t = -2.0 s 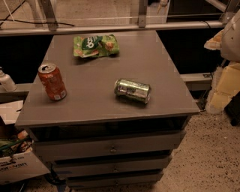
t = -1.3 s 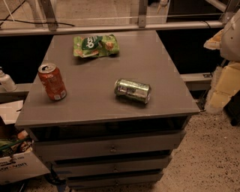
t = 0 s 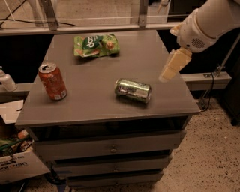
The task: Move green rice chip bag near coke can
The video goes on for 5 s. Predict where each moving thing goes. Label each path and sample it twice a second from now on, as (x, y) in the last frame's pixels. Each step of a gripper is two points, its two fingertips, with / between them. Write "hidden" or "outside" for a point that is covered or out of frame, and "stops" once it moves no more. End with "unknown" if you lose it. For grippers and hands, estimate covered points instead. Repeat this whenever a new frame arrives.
green rice chip bag: (96, 46) (96, 46) (96, 46) (96, 46) (96, 46) (96, 46) (96, 46) (96, 46) (96, 46) (94, 46) (90, 49)
robot gripper: (163, 79)/(171, 32) (154, 71)/(165, 27) (151, 68)/(165, 25) (140, 61)/(157, 24) (127, 52)/(146, 24) (115, 54)/(132, 28) (102, 56)/(118, 32) (98, 58)/(112, 33) (96, 60)/(109, 36) (96, 57)/(105, 39) (96, 53)/(102, 43)

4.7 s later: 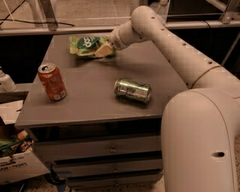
green rice chip bag: (93, 47) (88, 50) (84, 50) (81, 50) (77, 49) (71, 52) (68, 53) (67, 56) (67, 60) (66, 65) (63, 68)
red coke can: (53, 82) (53, 82) (53, 82) (53, 82) (53, 82) (51, 82) (50, 82) (50, 82) (50, 82) (49, 83) (48, 87)
robot gripper: (96, 54)/(103, 42) (96, 53)/(102, 43) (95, 51)/(99, 42) (92, 50)/(96, 41) (89, 48)/(93, 40) (82, 50)/(87, 42) (77, 51)/(82, 42) (76, 54)/(81, 44) (76, 58)/(81, 49) (75, 62)/(81, 53) (74, 66)/(79, 57)

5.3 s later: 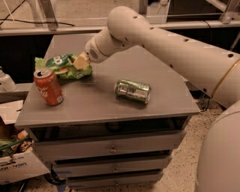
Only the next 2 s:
robot gripper: (74, 67)/(79, 57) (70, 73)/(82, 52) (74, 76)/(91, 47) (81, 73)/(99, 46) (82, 71)/(101, 43)

